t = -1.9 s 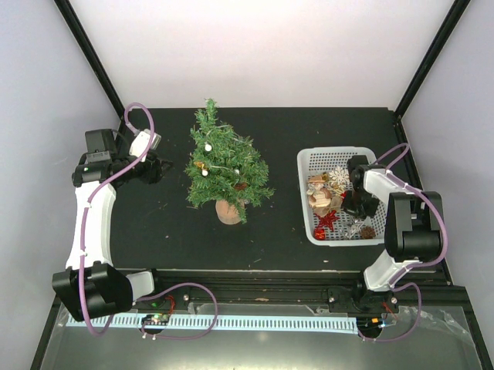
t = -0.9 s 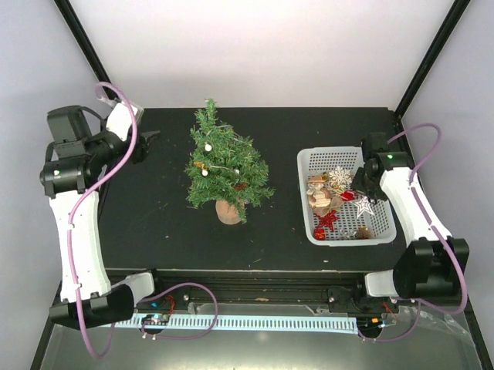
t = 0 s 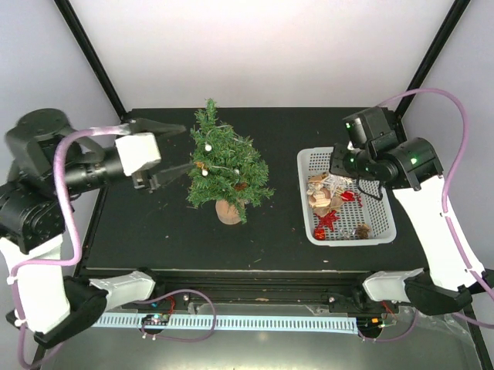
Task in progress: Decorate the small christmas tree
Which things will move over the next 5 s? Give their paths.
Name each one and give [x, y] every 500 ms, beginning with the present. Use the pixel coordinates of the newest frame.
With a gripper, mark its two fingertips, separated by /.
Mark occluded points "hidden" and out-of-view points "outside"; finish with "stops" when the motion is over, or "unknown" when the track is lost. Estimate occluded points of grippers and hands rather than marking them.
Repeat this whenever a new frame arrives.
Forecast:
silver star tree topper: [333, 183] [313, 191] [309, 199] [308, 205] [312, 207] [315, 210] [314, 195] [311, 172] [303, 146] [239, 83] [204, 72]
robot's left gripper: [186, 127]/[197, 162] [256, 182]/[253, 203] [278, 196]/[272, 209] [299, 204]/[292, 212] [309, 208]/[300, 214] [310, 213]/[310, 213] [312, 210]/[312, 210] [317, 191]/[316, 191] [304, 145]/[304, 146] [233, 84]/[233, 85] [189, 72]/[189, 73]
robot's right gripper: [336, 162]/[339, 162] [312, 174]/[314, 174] [307, 183]/[309, 183] [306, 189]/[308, 189] [308, 191]/[310, 192] [308, 193]/[310, 193] [304, 190]/[319, 192] [332, 165]/[353, 174] [347, 160]/[367, 171] [339, 176]/[357, 185] [334, 181]/[352, 188]

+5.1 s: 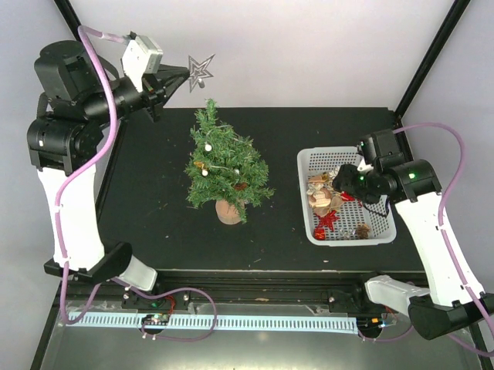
silver star tree topper: [200, 72] [201, 75] [203, 78] [205, 81] [205, 83] [205, 86] [204, 88] [203, 85] [203, 84] [203, 86] [200, 76]
robot's left gripper: [188, 73]/[188, 73] [192, 80]/[192, 80] [193, 79]/[193, 80] [192, 80]/[193, 81] [192, 82]/[192, 83] [192, 84]/[193, 85] [194, 89]/[194, 90] [193, 85]/[194, 85] [193, 87]/[194, 87] [193, 89]/[193, 89] [190, 78]/[190, 79]
robot's right gripper: [334, 182]/[352, 190] [332, 187]/[349, 194] [331, 187]/[348, 194] [330, 187]/[346, 194] [329, 188]/[346, 195] [329, 189]/[345, 196] [329, 190]/[345, 197] [328, 189]/[345, 196] [326, 186]/[341, 191] [318, 176]/[332, 179] [317, 140]/[328, 141]

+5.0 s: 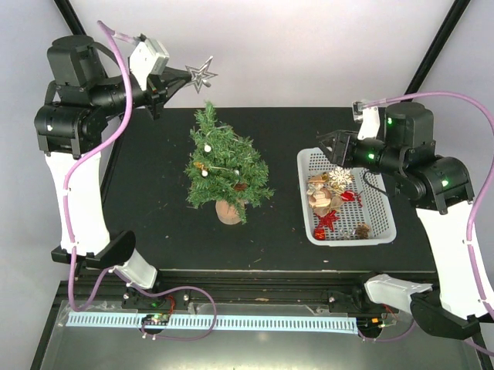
silver star tree topper: [200, 76] [189, 65] [213, 96] [239, 127] [253, 150] [261, 161] [262, 167] [260, 159] [248, 126] [234, 89] [224, 73]
robot's left gripper: [189, 77]/[189, 77] [171, 60]/[171, 62] [203, 86]/[203, 87] [230, 119]/[229, 120] [246, 142]/[245, 143] [252, 152]/[252, 152] [255, 157]/[254, 157] [258, 156]/[249, 159] [227, 109]/[214, 120] [155, 76]/[153, 83] [151, 111]/[149, 111]
robot's right gripper: [317, 140]/[328, 141] [309, 135]/[318, 134] [273, 143]/[279, 137] [275, 135]/[282, 128] [269, 153]/[272, 145] [272, 162]/[275, 157] [272, 159]/[272, 159] [270, 153]/[270, 153] [272, 117]/[272, 117] [254, 65]/[254, 65] [236, 66]/[236, 66]

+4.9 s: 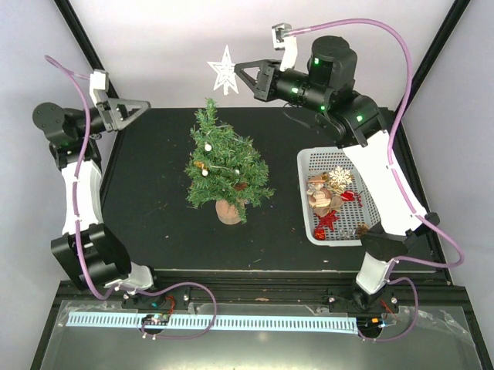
silver star tree topper: [225, 72] [222, 78] [222, 57] [212, 70] [213, 71] [209, 73] [208, 80] [210, 85] [208, 87] [206, 82] [210, 82]
robot's left gripper: [149, 104]/[147, 104] [123, 55]/[129, 58] [122, 88]/[152, 93] [131, 127]/[161, 133] [135, 132]/[164, 138] [138, 132]/[167, 138] [139, 131]/[167, 137] [139, 131]/[167, 136] [140, 130]/[168, 135] stops
robot's right gripper: [238, 68]/[238, 68] [235, 74]/[235, 74] [237, 55]/[237, 55] [224, 69]/[224, 69] [223, 70]/[223, 70] [219, 71]/[219, 71] [219, 78]/[219, 78] [220, 83]/[220, 83] [220, 88]/[220, 88] [218, 94]/[220, 93] [220, 97]/[220, 97]

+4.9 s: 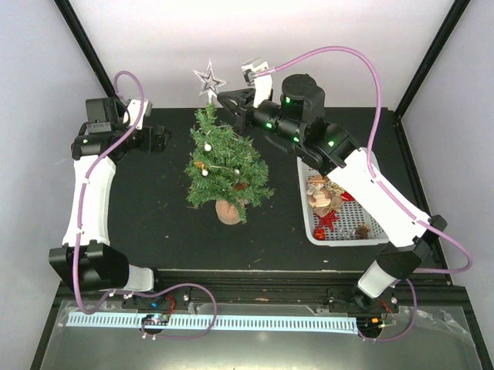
robot's left gripper: [143, 129]/[171, 135] [144, 131]/[172, 136] [145, 132]/[173, 137] [145, 132]/[173, 137] [146, 132]/[174, 137] [145, 132]/[173, 137] [145, 135]/[173, 140] [146, 140]/[173, 145] [148, 145]/[175, 149] stops
robot's right gripper: [219, 97]/[220, 97] [221, 100]/[221, 100] [219, 102]/[219, 102] [220, 103]/[221, 102] [217, 102]/[226, 96] [228, 115]/[245, 106] [279, 132]/[299, 128] [321, 174]/[337, 179] [314, 191]/[326, 196] [314, 191]/[321, 194] [310, 190]/[318, 194]

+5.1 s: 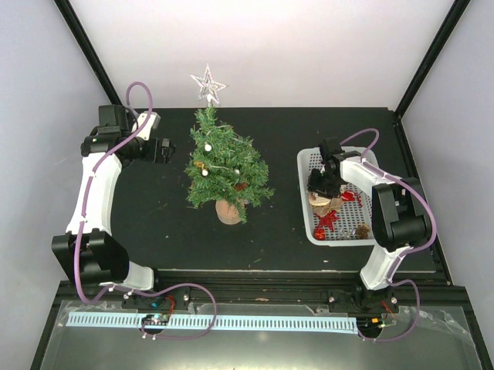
silver berry sprig: [310, 187] [311, 184] [311, 180] [312, 172] [314, 160] [277, 155] [246, 159] [232, 161] [226, 161] stops
robot's right gripper: [309, 190]/[318, 194] [312, 192]/[314, 192] [315, 186]/[317, 186] [318, 183]/[318, 183] [325, 169]/[325, 169] [284, 157]/[284, 157] [255, 170]/[255, 170] [242, 173]/[242, 173] [237, 172]/[237, 172] [237, 167]/[239, 166] [236, 169]/[243, 165]

